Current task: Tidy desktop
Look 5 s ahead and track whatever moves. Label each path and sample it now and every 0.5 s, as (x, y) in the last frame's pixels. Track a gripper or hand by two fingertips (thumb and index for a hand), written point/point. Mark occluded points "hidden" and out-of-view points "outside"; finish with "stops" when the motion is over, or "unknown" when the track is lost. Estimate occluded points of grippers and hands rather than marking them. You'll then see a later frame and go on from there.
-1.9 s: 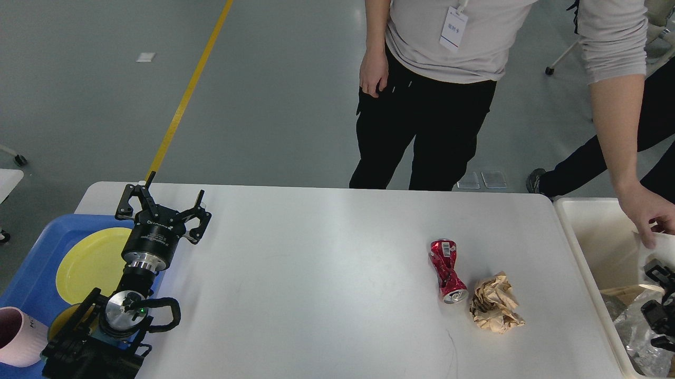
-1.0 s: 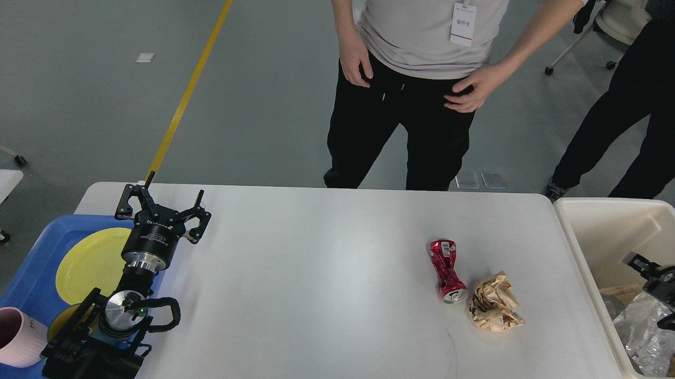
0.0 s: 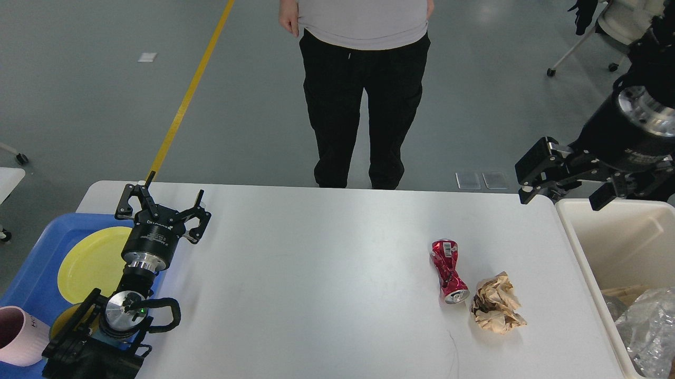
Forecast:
crumpled brown paper: (496, 304) (496, 304) (496, 304) (496, 304) (496, 306) (497, 309) (501, 308) (513, 288) (562, 252) (601, 226) (663, 235)
hand on the left: (296, 27)/(295, 36) (360, 4)/(364, 14) (371, 0)/(377, 7) (361, 3)/(367, 12) (359, 3)/(360, 13) (360, 6)/(355, 17) (366, 12)/(361, 23) (366, 8)/(360, 19) (376, 3)/(377, 14) (374, 1)/(377, 12) (356, 1)/(360, 13)
hand on the right: (428, 12)/(429, 18) (401, 2)/(397, 7) (396, 0)/(390, 9) (395, 4)/(391, 14) (400, 4)/(400, 13) (403, 4)/(406, 13) outside outside outside (409, 10)/(401, 23) (397, 1)/(390, 12)
robot's right gripper: (520, 201)/(584, 206) (506, 182)/(574, 182) (500, 232)/(558, 238) (490, 282)/(538, 291) (476, 301)/(519, 313) (480, 312)/(496, 318) (491, 310)/(491, 310) (497, 295)/(497, 295) (528, 234)/(528, 234) (566, 224)/(566, 224) (664, 217)/(664, 217)

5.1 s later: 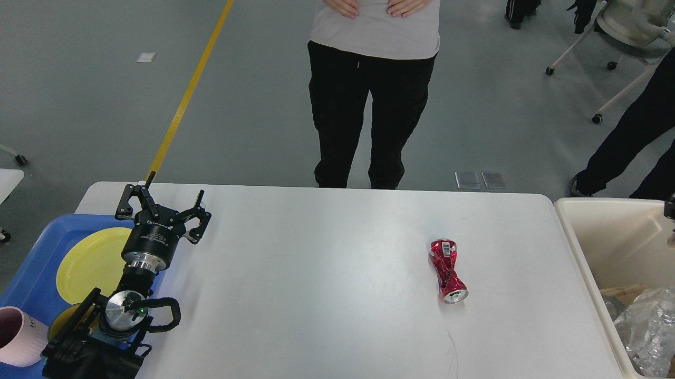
hand on the left: (354, 1)/(359, 13) (352, 1)/(355, 13) (334, 0)/(335, 11) (334, 1)/(337, 13) (335, 3)/(340, 15) (335, 3)/(339, 14) (336, 2)/(340, 14) (342, 9)/(337, 22) (368, 2)/(370, 14) (364, 2)/(364, 12) (361, 1)/(357, 10)
hand on the right: (393, 0)/(387, 11) (406, 3)/(401, 14) (422, 0)/(423, 5) (421, 0)/(422, 5) (421, 0)/(422, 4) outside outside outside (381, 2)/(377, 12) (387, 2)/(385, 11) (392, 1)/(394, 10)
robot's right gripper: (674, 223)/(674, 223) (651, 298)/(651, 298) (626, 292)/(670, 321) (633, 285)/outside (634, 273)/outside (607, 217)/(652, 241) (507, 186)/(563, 190) (488, 201)/(555, 199) (439, 216)/(495, 217) (413, 246)/(454, 251) (422, 258)/(460, 264)

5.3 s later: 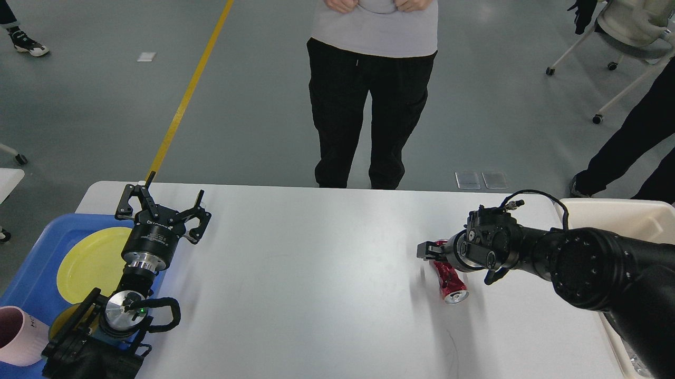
crushed red can: (448, 271) (448, 269) (453, 267) (487, 255) (525, 236) (558, 219) (587, 257) (596, 277) stops
hand on the left: (359, 1)/(353, 9) (361, 0)/(357, 8) (365, 0)/(360, 7) (353, 5)/(346, 11) (336, 10)/(328, 19) (341, 5)/(338, 14) (346, 3)/(341, 12) (340, 7)/(332, 16) outside outside outside
hand on the right: (395, 1)/(400, 9) (394, 0)/(398, 7) (391, 0)/(395, 5) (405, 5)/(410, 10) (422, 10)/(428, 18) (422, 4)/(422, 14) (427, 1)/(429, 9) (438, 7)/(441, 15) (442, 6)/(445, 12) (438, 0)/(443, 3) (438, 0)/(442, 3)
passerby's hand: outside outside outside outside (82, 13)/(83, 21) outside outside outside (507, 18)/(503, 26) (528, 33)/(523, 42) (564, 58)/(558, 69)
robot's right gripper: (426, 256)/(464, 263) (439, 259)/(455, 262) (449, 263)/(449, 263) (474, 265)/(474, 265) (514, 227)/(514, 227) (540, 210)/(540, 210) (672, 214)/(672, 214) outside (661, 309)/(661, 309) (659, 318)/(659, 318) (648, 288)/outside

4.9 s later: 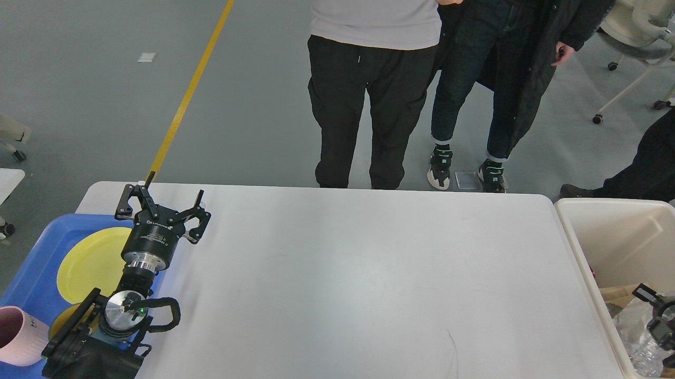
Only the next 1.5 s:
hand on the left: outside outside (314, 24)/(310, 33) (356, 72)/(348, 76)
hand on the right: (438, 0)/(442, 4) (447, 8)/(448, 14) (464, 39)/(462, 49) (461, 80)/(465, 86)
passerby's hand: (557, 54)/(552, 65) (585, 71)/(577, 80) (598, 77)/(590, 85) (599, 69)/(591, 78)
robot's right gripper: (644, 293)/outside (652, 278)/outside (634, 180)/(614, 218) (571, 160)/(534, 186)

